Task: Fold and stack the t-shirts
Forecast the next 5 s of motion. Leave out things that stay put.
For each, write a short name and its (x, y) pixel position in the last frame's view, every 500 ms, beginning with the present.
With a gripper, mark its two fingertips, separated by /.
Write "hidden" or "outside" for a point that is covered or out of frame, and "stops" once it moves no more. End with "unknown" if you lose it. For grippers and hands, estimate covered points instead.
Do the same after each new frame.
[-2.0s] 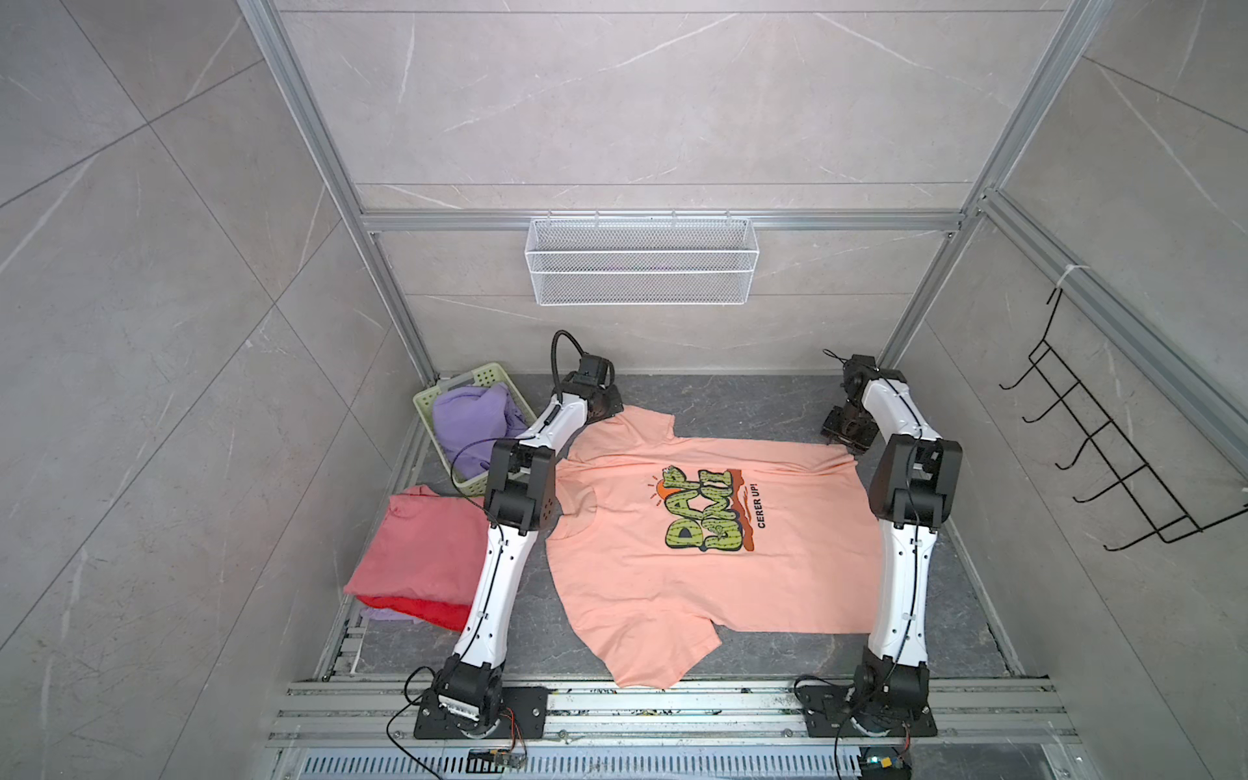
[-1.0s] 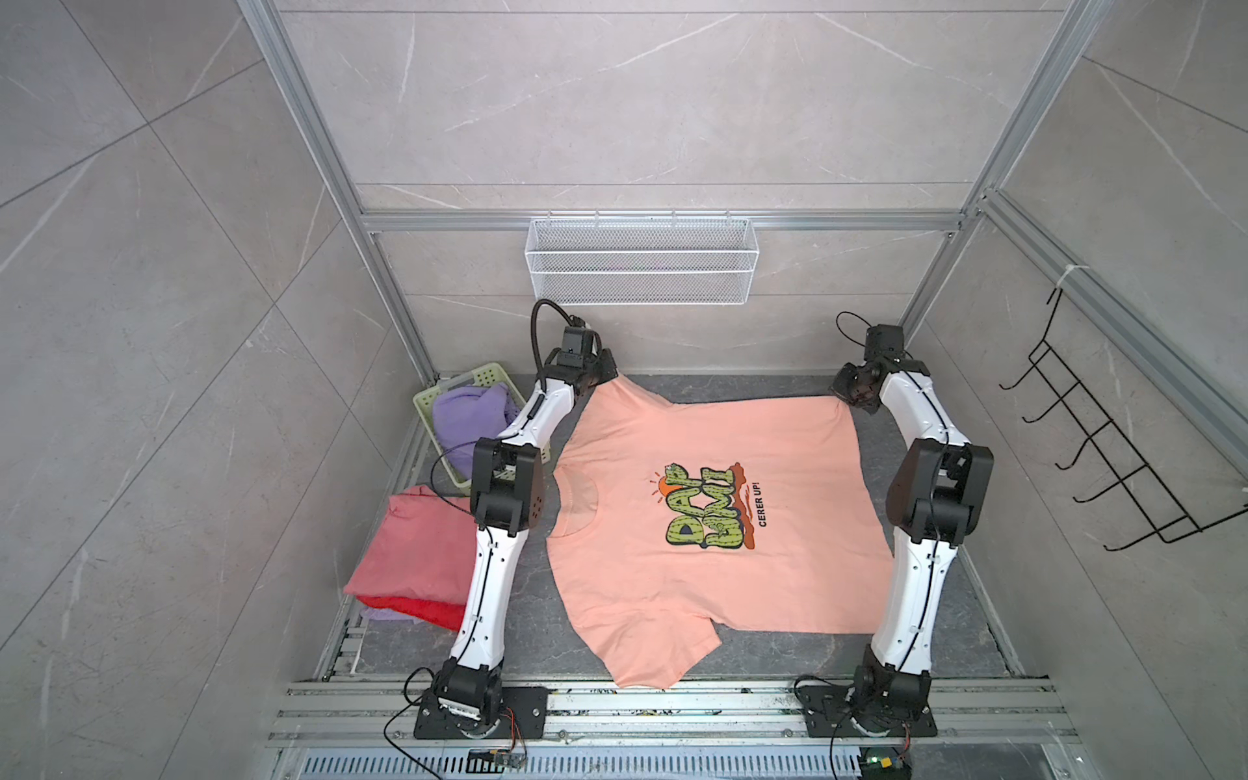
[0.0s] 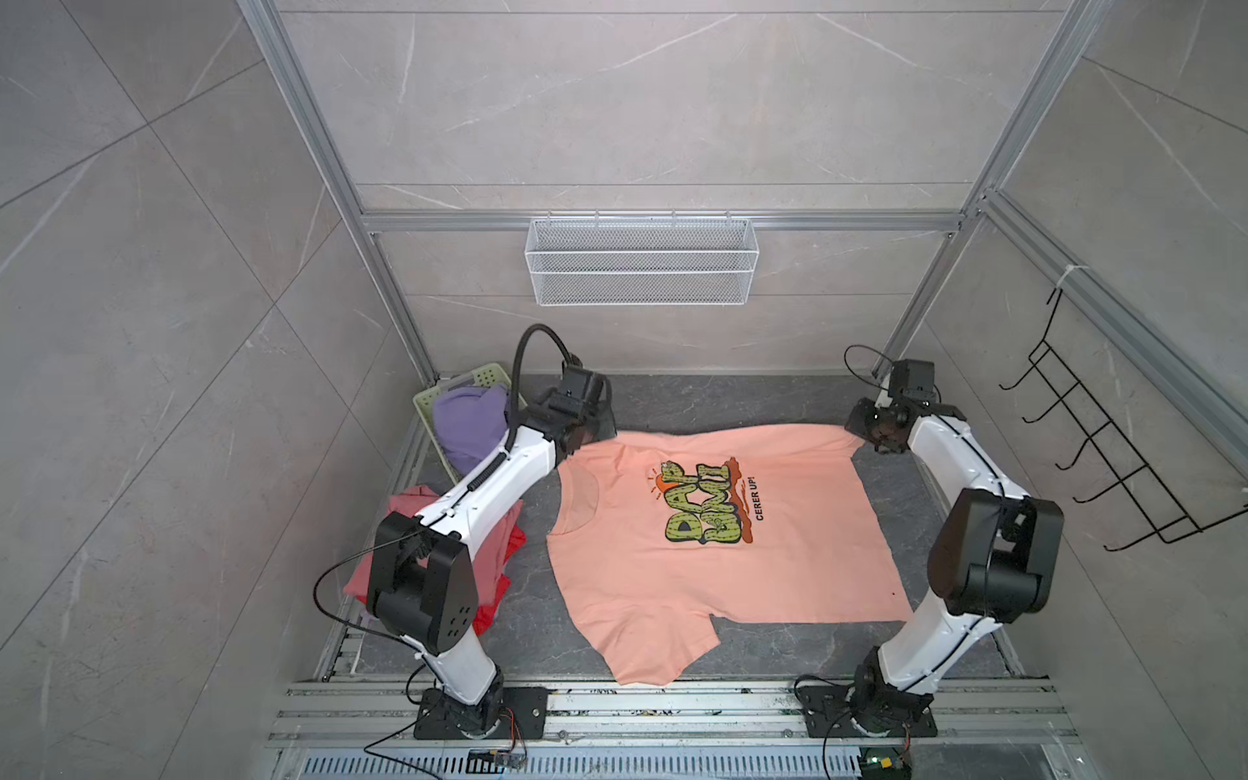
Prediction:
peach printed t-shirt: (710, 540) (714, 552) (714, 552) (712, 542) (713, 529) (715, 515) (716, 507) stops
robot's left gripper: (595, 419)/(595, 419) (568, 477)/(598, 468) (595, 480)/(624, 474) (596, 484)/(623, 475) (600, 429)/(623, 419) (644, 429)/(668, 425) (647, 445)/(664, 442) (659, 451)/(660, 451) (660, 452)/(660, 452) (653, 497)/(671, 498) (608, 490)/(628, 486)
robot's right gripper: (858, 425)/(859, 426) (861, 448)/(887, 463) (813, 457)/(833, 472) (803, 471)/(821, 487) (803, 434)/(818, 449) (816, 412)/(833, 429) (835, 433)/(854, 452) (838, 442)/(856, 460) (836, 454)/(854, 472) stops

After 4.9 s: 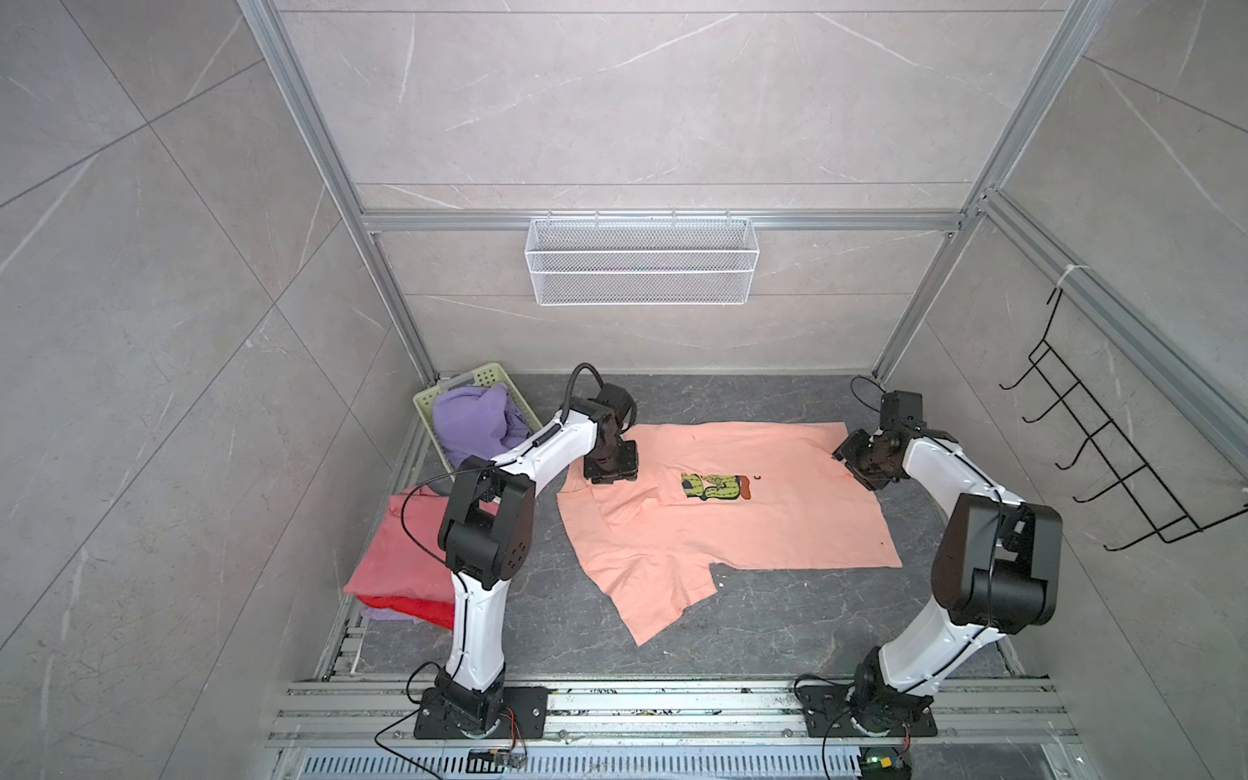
peach printed t-shirt: (716, 507) (707, 490) (698, 473) (691, 466) (689, 467) (686, 468) (684, 468) (684, 467) (684, 473) (687, 472) (689, 458)
robot's left gripper: (617, 479)/(636, 476) (607, 487)/(627, 481) (596, 456)/(613, 448) (571, 453)/(591, 445) (533, 470)/(557, 460) (574, 534)/(605, 526) (599, 579)/(626, 570) (617, 576)/(620, 575) (613, 563)/(613, 563) (606, 509)/(607, 509) (591, 422)/(591, 422)
robot's right gripper: (835, 455)/(854, 474) (822, 467)/(839, 485) (818, 431)/(833, 448) (819, 424)/(835, 441) (835, 449)/(855, 468) (834, 482)/(860, 507) (829, 508)/(853, 535) (827, 511)/(848, 535) (834, 517)/(835, 518) (846, 510)/(847, 511) (839, 459)/(840, 460)

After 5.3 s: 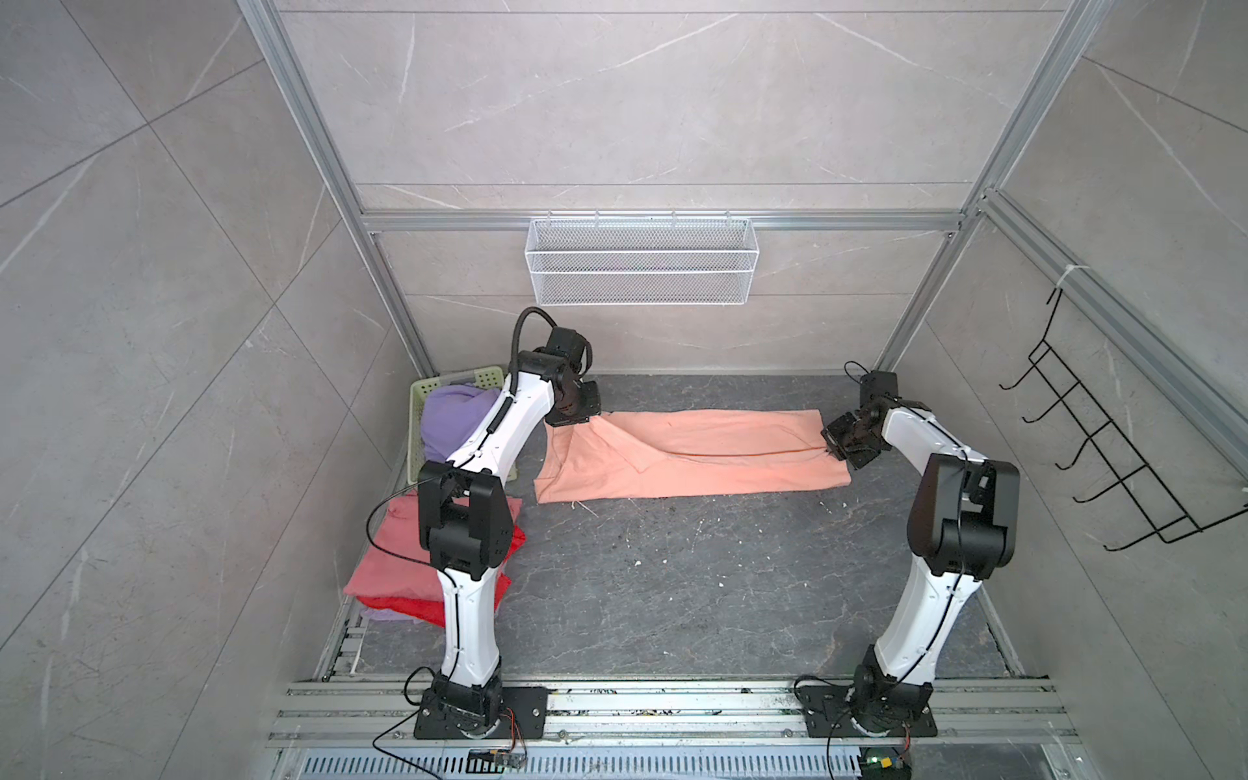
peach printed t-shirt: (686, 454) (686, 452) (686, 452) (686, 452) (686, 452) (686, 452) (686, 452) (686, 452) (688, 455) (691, 490) (693, 515)
robot's left gripper: (585, 413)/(585, 413) (563, 404)/(588, 394) (585, 431)/(612, 417) (625, 467)/(647, 446) (630, 464)/(649, 441) (640, 436)/(658, 415) (648, 410)/(666, 391) (607, 458)/(629, 437) (598, 473)/(620, 450) (604, 428)/(626, 410) (629, 420)/(654, 405)
robot's right gripper: (829, 451)/(830, 452) (818, 424)/(830, 444) (809, 433)/(823, 454) (784, 443)/(798, 463) (783, 449)/(798, 469) (783, 451)/(798, 471) (790, 451)/(806, 470) (773, 402)/(789, 419) (757, 439)/(774, 455) (722, 509)/(740, 526) (682, 530)/(706, 543)

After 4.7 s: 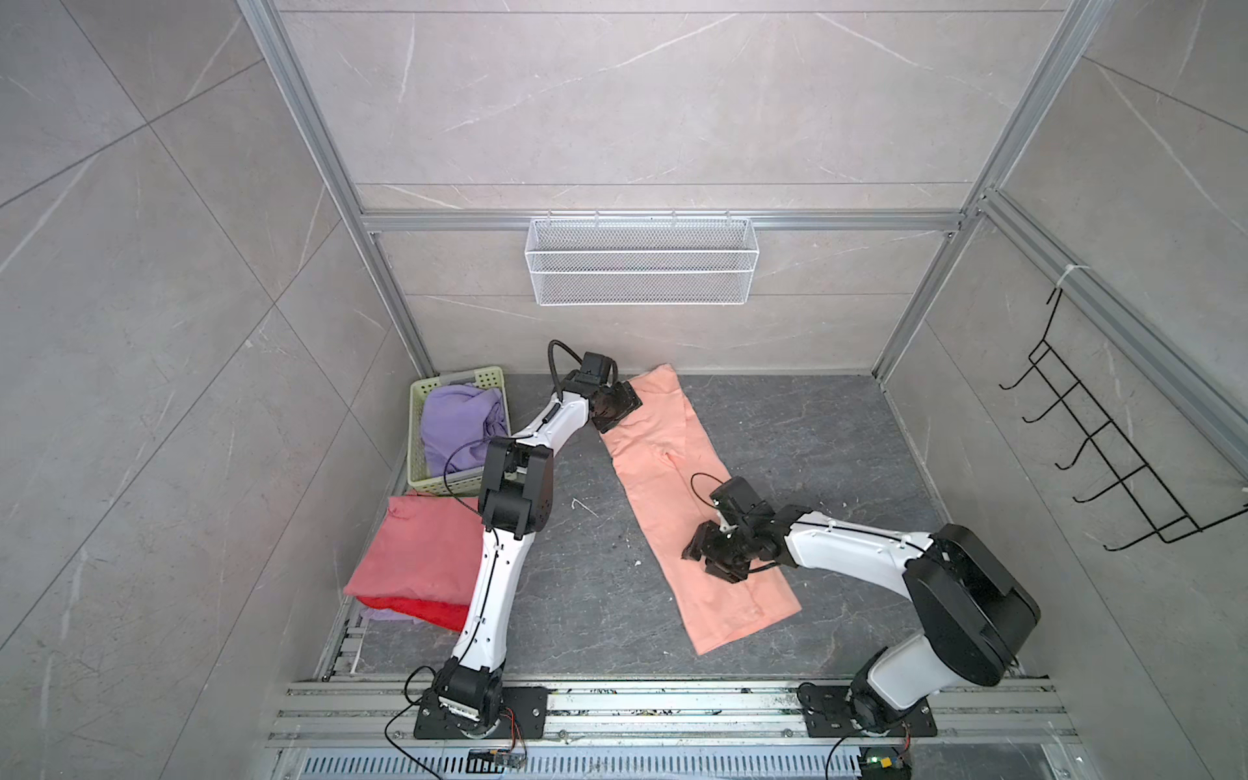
peach printed t-shirt: (692, 513) (694, 517) (694, 517) (697, 509) (698, 505) (698, 505) (698, 505) (697, 502) (692, 487) (688, 454) (688, 446)
robot's left gripper: (621, 414)/(643, 398) (638, 429)/(665, 415) (641, 441)/(667, 427) (670, 428)/(695, 415) (663, 427)/(690, 416) (658, 533)/(690, 527) (648, 625)/(678, 619) (664, 626)/(677, 623) (676, 590)/(677, 589) (665, 471)/(666, 471) (649, 443)/(650, 443)
robot's right gripper: (684, 554)/(706, 568) (679, 527)/(704, 539) (677, 546)/(702, 557) (671, 550)/(695, 561) (680, 532)/(707, 541) (739, 550)/(770, 561) (758, 599)/(789, 613) (755, 612)/(780, 625) (744, 566)/(745, 566) (726, 472)/(727, 472) (732, 456)/(733, 456)

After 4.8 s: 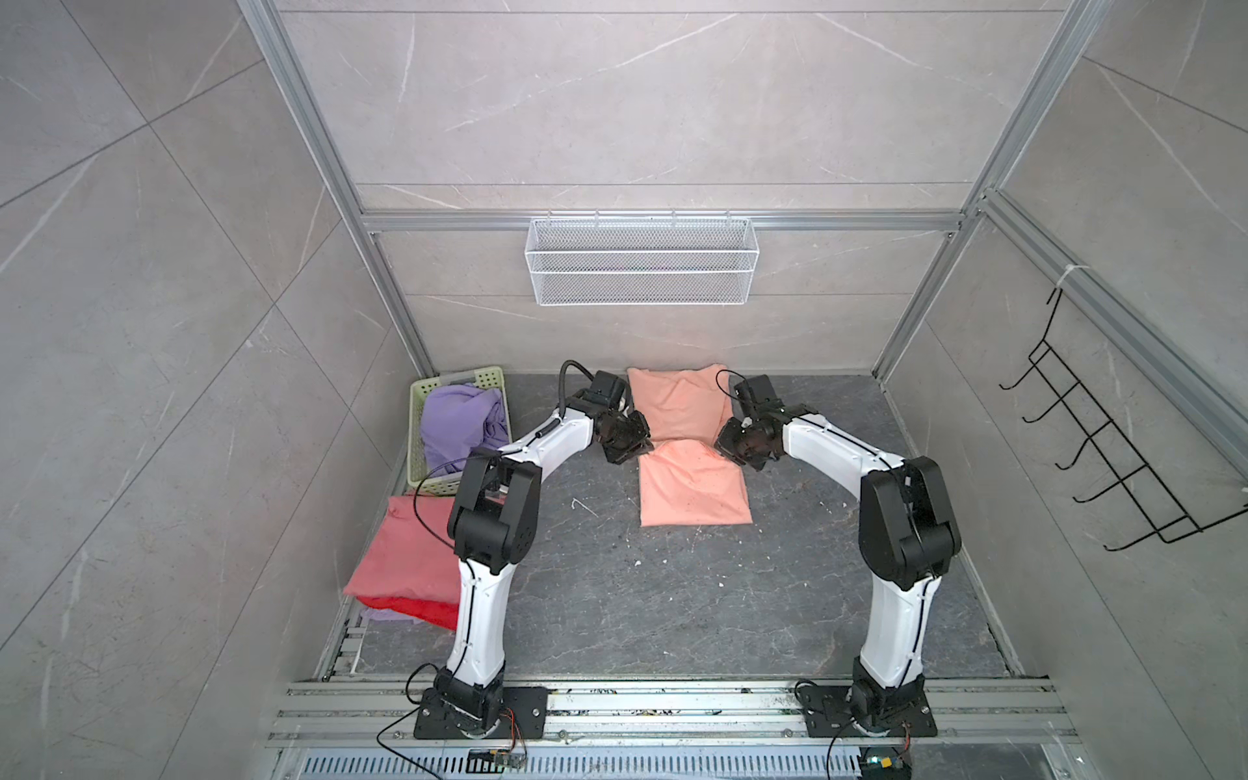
peach printed t-shirt: (688, 447) (687, 445) (686, 445) (686, 445) (686, 448) (685, 486) (681, 501) (674, 476) (674, 462) stops
robot's left gripper: (653, 446)/(654, 445) (637, 437)/(650, 426) (617, 482)/(640, 467) (632, 525)/(652, 508) (651, 508)/(651, 508) (653, 558)/(654, 558) (655, 543)/(655, 542) (642, 447)/(643, 447) (647, 401)/(649, 399) (615, 402)/(632, 379) (607, 454)/(631, 436)
robot's right gripper: (725, 453)/(726, 453) (724, 433)/(741, 448) (741, 481)/(764, 503) (729, 514)/(750, 537) (732, 520)/(733, 521) (746, 556)/(747, 556) (737, 532)/(738, 533) (701, 453)/(702, 454) (716, 424)/(720, 427) (722, 408)/(738, 424) (680, 434)/(699, 447)

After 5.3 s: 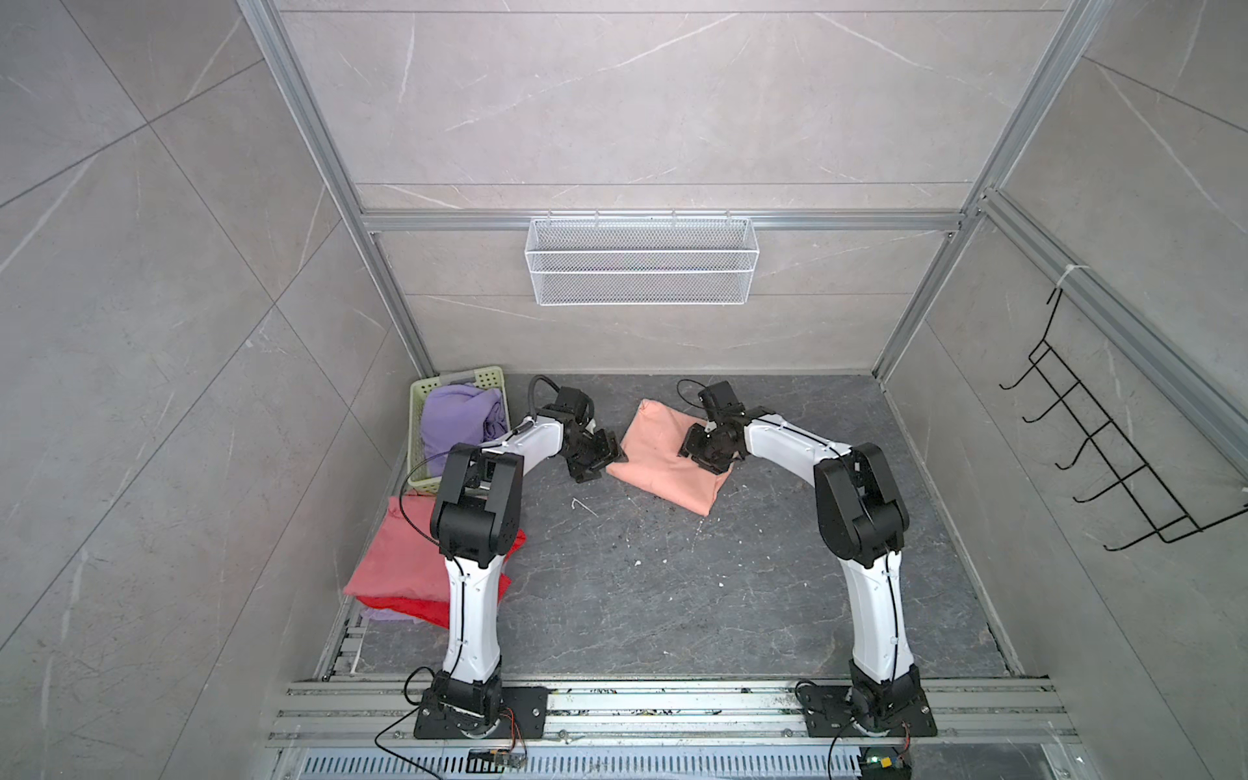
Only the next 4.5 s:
peach printed t-shirt: (675, 456) (696, 460) (714, 469) (720, 479) (714, 485) (714, 489) (717, 489) (721, 491) (700, 510) (593, 542)
robot's left gripper: (604, 471)/(628, 458) (656, 493)/(662, 490) (689, 487)/(690, 486) (709, 506)/(710, 504) (663, 541)/(700, 521) (672, 537)/(699, 505) (698, 520)/(711, 484) (710, 505)/(710, 504) (678, 497)/(680, 496) (584, 505)/(586, 506)
robot's right gripper: (680, 453)/(699, 464) (720, 439)/(741, 452) (729, 489)/(753, 528) (713, 486)/(729, 525) (721, 511)/(723, 516) (725, 512)/(727, 516) (723, 512)/(725, 516) (720, 510)/(723, 516) (709, 495)/(735, 526) (724, 457)/(754, 488)

